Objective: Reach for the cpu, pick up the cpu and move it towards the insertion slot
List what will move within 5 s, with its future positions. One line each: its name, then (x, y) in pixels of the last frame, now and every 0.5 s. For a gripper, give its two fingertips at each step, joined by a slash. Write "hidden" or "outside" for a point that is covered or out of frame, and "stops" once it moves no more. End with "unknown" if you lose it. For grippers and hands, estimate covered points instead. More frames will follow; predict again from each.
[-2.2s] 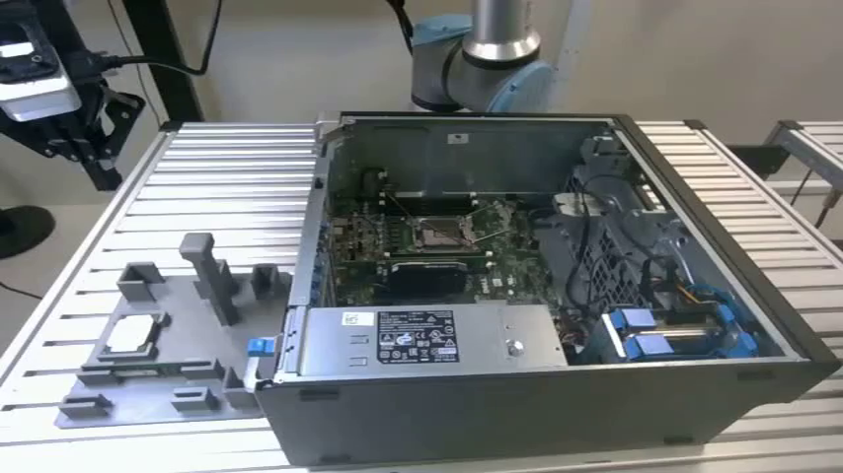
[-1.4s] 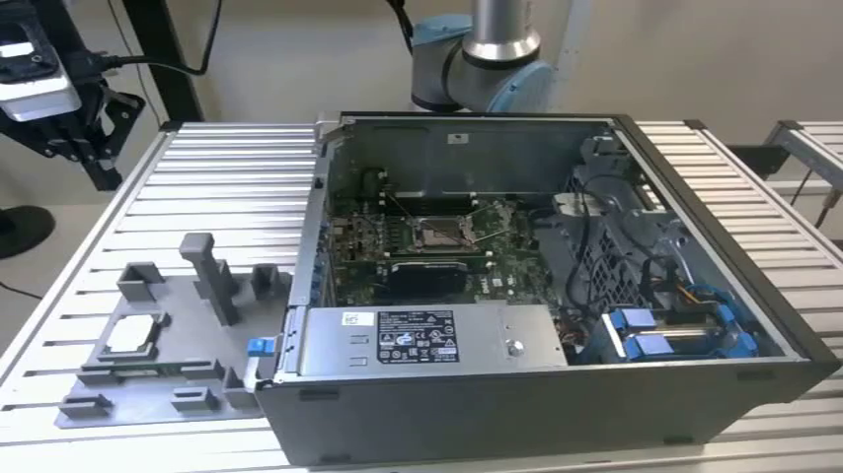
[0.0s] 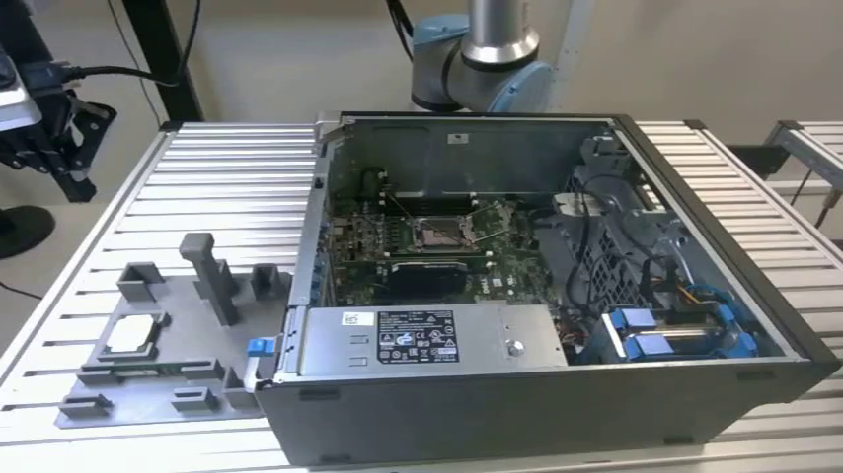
gripper: (96, 194)/(96, 194) (89, 198)/(89, 198) (85, 198)/(85, 198) (85, 198)/(85, 198) (125, 187)/(29, 190) (125, 187)/(29, 190) (125, 187)/(29, 190) (125, 187)/(29, 190) (126, 189)/(31, 192) (130, 196)/(36, 199) (133, 202)/(41, 206)

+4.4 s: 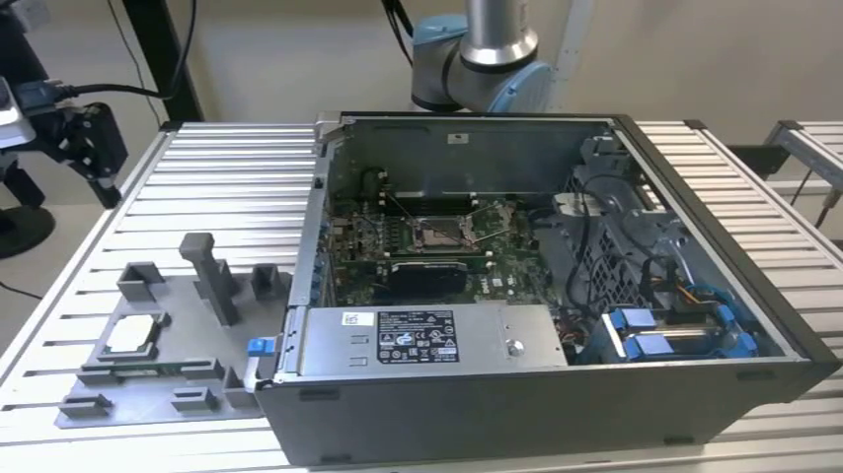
gripper: (129, 194)/(35, 198) (133, 201)/(40, 204) (136, 207)/(45, 210) (139, 212)/(49, 216) (142, 217)/(53, 221) (144, 222)/(56, 226) (147, 227)/(60, 231) (150, 231)/(64, 235) (153, 236)/(67, 240) (156, 242)/(72, 246) (158, 247)/(76, 251)

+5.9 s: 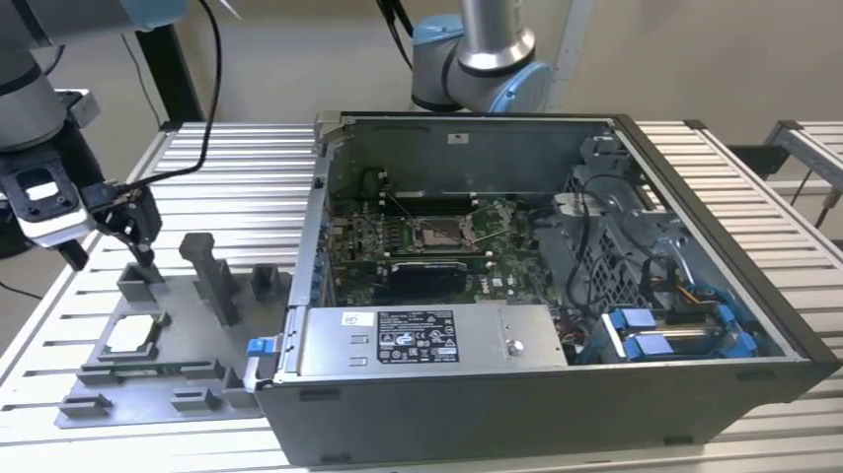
gripper: (163, 255)/(82, 259) (165, 259)/(85, 263) (167, 263)/(88, 268) (170, 267)/(91, 272) (170, 272)/(92, 276) (168, 282)/(89, 286) (165, 294)/(86, 299) (166, 304)/(87, 308) (169, 309)/(90, 314) stops

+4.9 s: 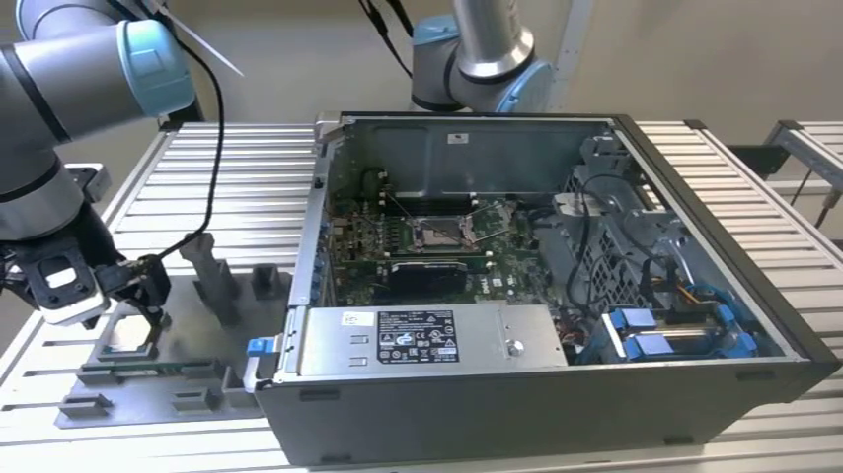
gripper: (171, 314)/(94, 319) (172, 315)/(94, 319) (173, 316)/(96, 321) (174, 319)/(98, 323) (175, 321)/(100, 326) (176, 323)/(100, 328) (175, 325)/(99, 330) (175, 326)/(100, 331) (176, 327)/(100, 332) (176, 327)/(100, 332) (143, 335)/(143, 335)

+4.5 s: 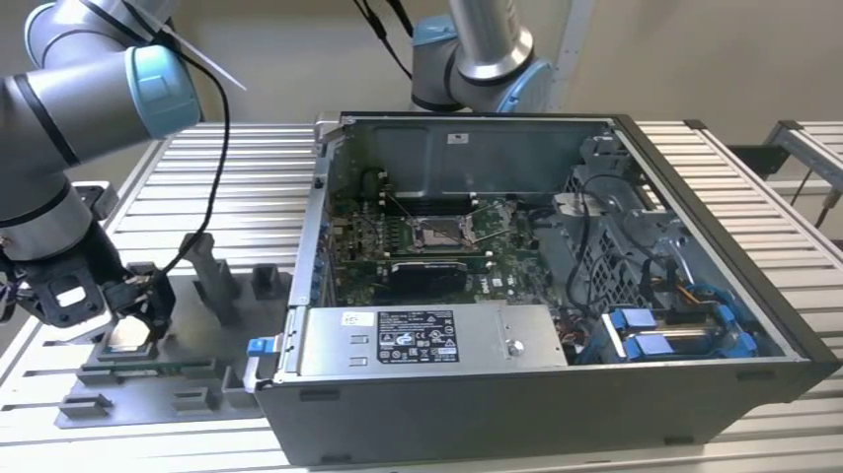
silver square CPU: (130, 332) (130, 332) (129, 332) (129, 332) (128, 331) (122, 323) (116, 315) (114, 312) (112, 310) (109, 307) (107, 305)
gripper: (176, 327)/(100, 332) (143, 335)/(143, 335) (143, 335)/(143, 335) (143, 335)/(143, 335) (142, 333)/(142, 333) (136, 325)/(136, 325) (131, 319)/(131, 319) (129, 316)/(129, 316) (127, 314)/(127, 314) (125, 311)/(125, 311) (123, 308)/(123, 308)

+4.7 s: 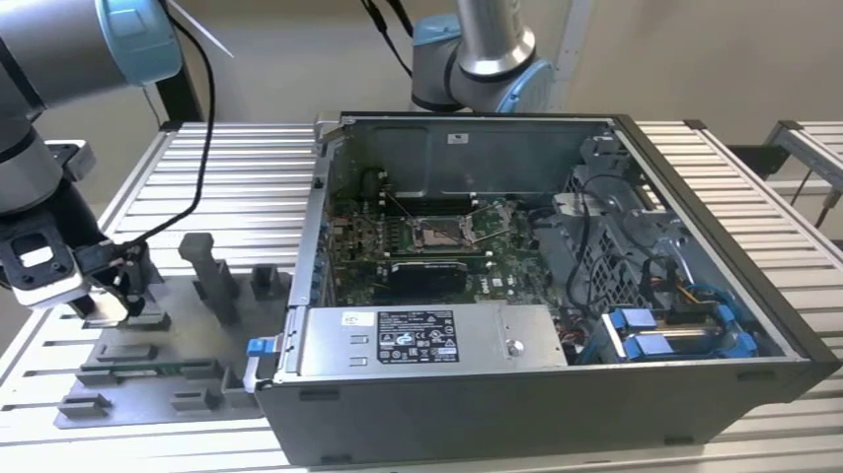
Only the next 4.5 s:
silver square CPU: (108, 306) (106, 304) (105, 303) (104, 301) (102, 299) (99, 296) (95, 292) (92, 287) (86, 281) (82, 276)
gripper: (124, 309)/(124, 309) (122, 307)/(122, 307) (121, 305)/(121, 305) (120, 305)/(120, 305) (119, 302)/(119, 302) (117, 301)/(117, 301) (113, 295)/(113, 295) (110, 290)/(110, 290) (106, 285)/(106, 285) (99, 276)/(99, 276)

